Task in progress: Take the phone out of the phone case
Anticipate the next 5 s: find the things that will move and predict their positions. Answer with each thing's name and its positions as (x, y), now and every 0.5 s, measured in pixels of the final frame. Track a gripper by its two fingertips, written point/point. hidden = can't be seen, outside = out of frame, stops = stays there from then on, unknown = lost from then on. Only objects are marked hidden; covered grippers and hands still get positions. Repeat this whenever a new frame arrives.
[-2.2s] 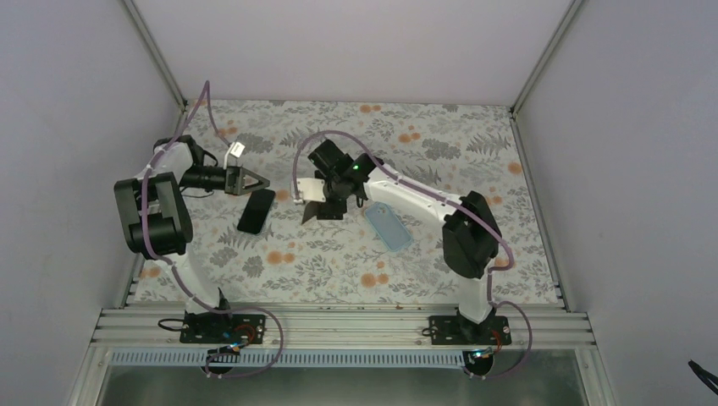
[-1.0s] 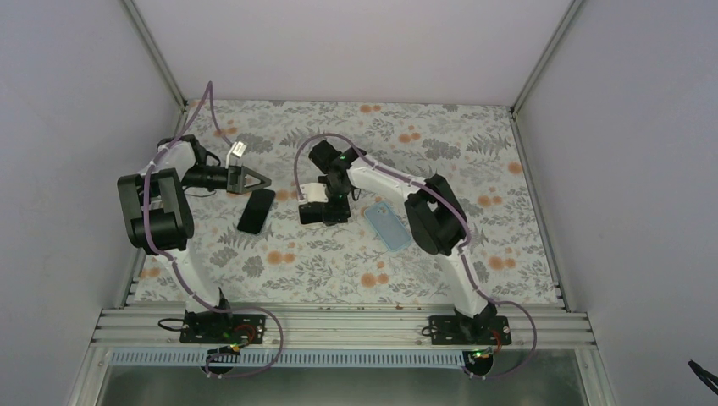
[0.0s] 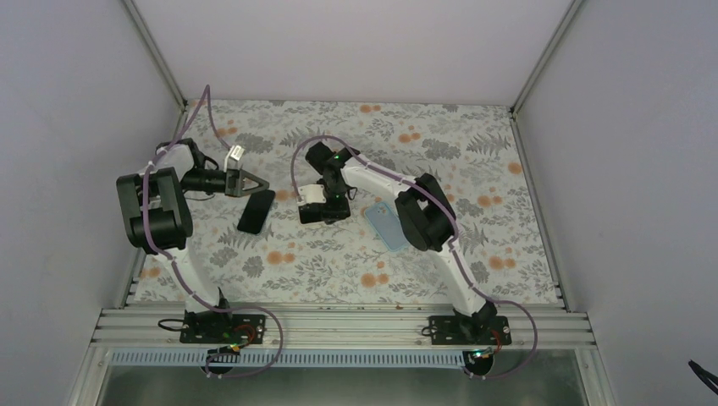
black phone: (324, 211) (310, 203) (296, 204) (295, 203) (295, 201) (299, 187) (304, 190) (308, 193) stops
beige phone case: (324, 211) (310, 203) (296, 204) (295, 203) (295, 201) (299, 187) (304, 189) (308, 192) stops
robot's left gripper: (264, 185)/(268, 185) (283, 193)/(285, 191) (288, 193)/(291, 190) (287, 192)/(289, 191) (288, 193)/(288, 193) (291, 179)/(292, 181) (295, 186)/(295, 188) (301, 185)/(301, 188) stops
robot's right gripper: (329, 222)/(326, 200) (323, 204)/(324, 178) (302, 211)/(301, 184) (300, 209)/(300, 182) (301, 211)/(302, 179) (354, 187)/(358, 153) (348, 197)/(350, 166) (342, 189)/(345, 161) stops

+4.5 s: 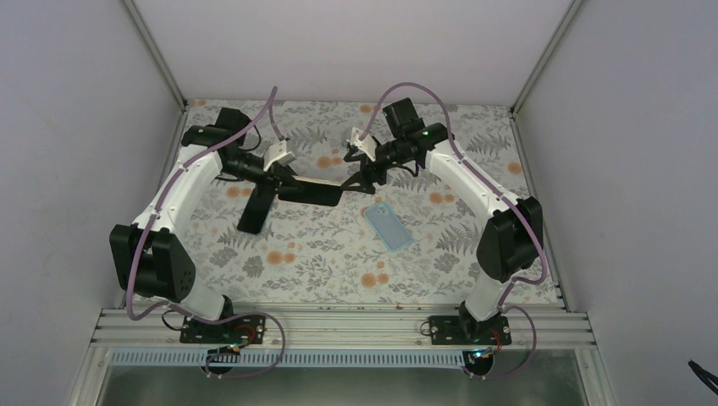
robot's right gripper: (343, 187)/(347, 160) (345, 186)/(348, 160) (350, 179)/(354, 153) (344, 202)/(345, 174) (345, 198)/(347, 170) (345, 192)/(347, 166) (344, 190)/(347, 165) (347, 182)/(350, 157) (349, 187)/(351, 161) (346, 197)/(344, 170) (344, 197)/(343, 170)

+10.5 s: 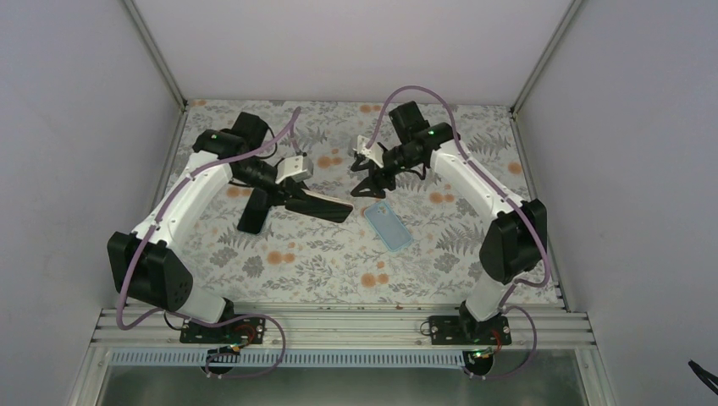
black phone: (319, 206) (319, 206) (319, 205) (319, 205) (318, 205) (317, 205) (316, 210) (315, 215) (341, 184) (373, 127) (366, 107)
beige phone case: (319, 205) (319, 205) (319, 204) (319, 204) (318, 204) (317, 204) (316, 209) (315, 214) (341, 184) (373, 127) (366, 107)
robot's left gripper: (312, 198)/(311, 201) (312, 198)/(312, 201) (312, 197)/(312, 200) (312, 196)/(312, 200) (312, 196)/(312, 200) (312, 196)/(312, 200) (316, 201)/(315, 204) (312, 208)/(312, 211) (322, 133)/(332, 168) (343, 126)/(359, 164) (360, 110)/(385, 139)
robot's right gripper: (352, 194)/(353, 170) (358, 203)/(357, 178) (353, 208)/(351, 183) (355, 205)/(353, 180) (355, 204)/(354, 180) (352, 202)/(353, 179) (343, 207)/(344, 183) (328, 217)/(325, 205) (343, 191)/(343, 189) (385, 125)/(386, 125) (376, 113)/(378, 113)

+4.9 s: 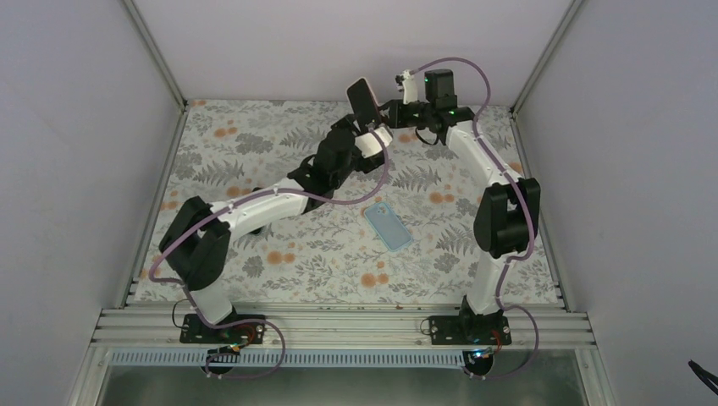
black phone: (366, 107) (366, 107) (365, 107) (365, 107) (364, 106) (364, 106) (365, 115) (357, 139) (340, 180) (332, 216) (337, 230)
beige phone case: (366, 107) (366, 107) (366, 107) (366, 107) (365, 106) (368, 105) (376, 110) (398, 119) (417, 164) (427, 213) (432, 219)
robot's left gripper: (359, 114)/(383, 144) (358, 109)/(384, 136) (353, 107)/(380, 131) (354, 104)/(381, 128) (367, 110)/(381, 123) (367, 112)/(370, 115) (369, 117)/(371, 119) (367, 146)/(368, 148) (344, 189)/(345, 190) (338, 226)/(338, 228) (347, 228)/(346, 243)
robot's right gripper: (376, 112)/(378, 112) (375, 113)/(377, 113) (376, 110)/(377, 110) (375, 112)/(377, 112) (374, 113)/(375, 113) (376, 111)/(378, 111) (386, 115)/(387, 115) (418, 117)/(420, 117) (428, 167)/(430, 166) (438, 214)/(439, 214) (441, 220)/(446, 219)

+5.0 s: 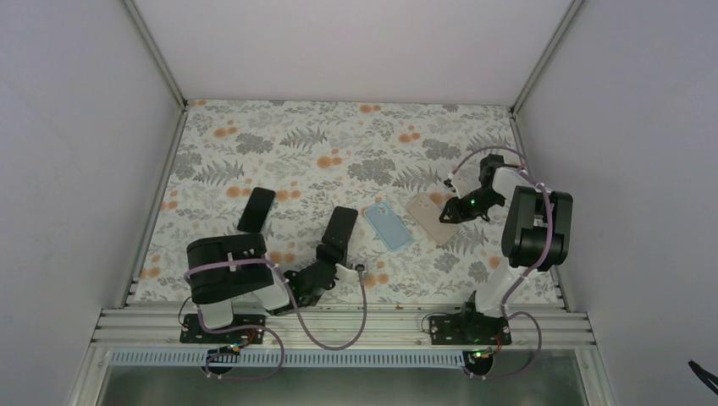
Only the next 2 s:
black phone: (338, 231) (350, 249) stops
robot's left gripper: (348, 229)/(347, 245) (370, 246)/(365, 273) (401, 243)/(394, 280) (368, 130)/(376, 165) (217, 97)/(240, 108)
robot's right gripper: (442, 220)/(447, 219) (448, 211)/(464, 206) (456, 197)/(475, 189) (446, 187)/(470, 170) (451, 171)/(482, 158)

